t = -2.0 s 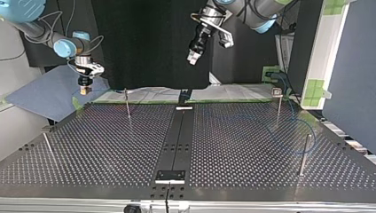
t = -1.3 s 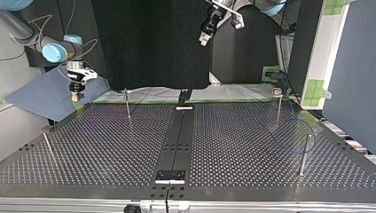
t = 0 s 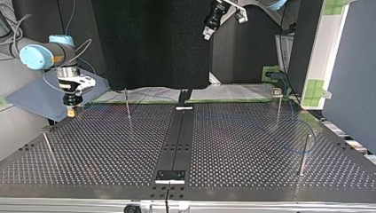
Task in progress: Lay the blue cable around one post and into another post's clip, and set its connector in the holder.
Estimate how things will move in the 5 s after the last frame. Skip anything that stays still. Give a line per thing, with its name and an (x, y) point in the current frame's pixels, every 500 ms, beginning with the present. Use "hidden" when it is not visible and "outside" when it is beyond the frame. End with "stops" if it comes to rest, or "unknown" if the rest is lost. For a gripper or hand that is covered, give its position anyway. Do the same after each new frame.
blue cable: (208, 116) (202, 111) (198, 107) (196, 108) (196, 108) (198, 108) stops
robot's right gripper: (75, 111) (57, 118) (42, 119) (37, 113) (40, 115) (43, 119) (47, 120) (46, 122) (48, 123) stops

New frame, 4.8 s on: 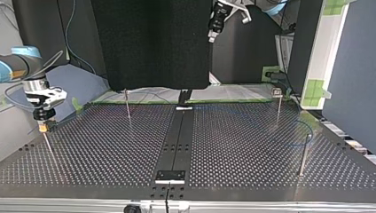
robot's right gripper: (48, 126) (48, 126) (48, 127) (48, 127) (48, 127) (46, 126) (45, 126) (44, 126) (41, 125) (35, 122) (29, 115)

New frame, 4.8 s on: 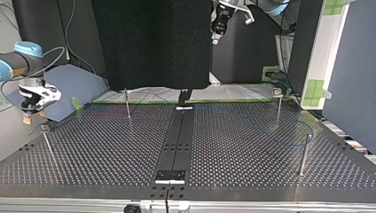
robot's left gripper: (214, 40) (214, 40) (214, 40) (214, 47) (215, 51) (212, 61) (215, 63) (222, 63) (228, 61) (223, 59) (222, 60)
robot's right gripper: (34, 117) (27, 115) (39, 112) (76, 92) (97, 77) (123, 73) (141, 69) (152, 58) (150, 50) (144, 55) (143, 55)

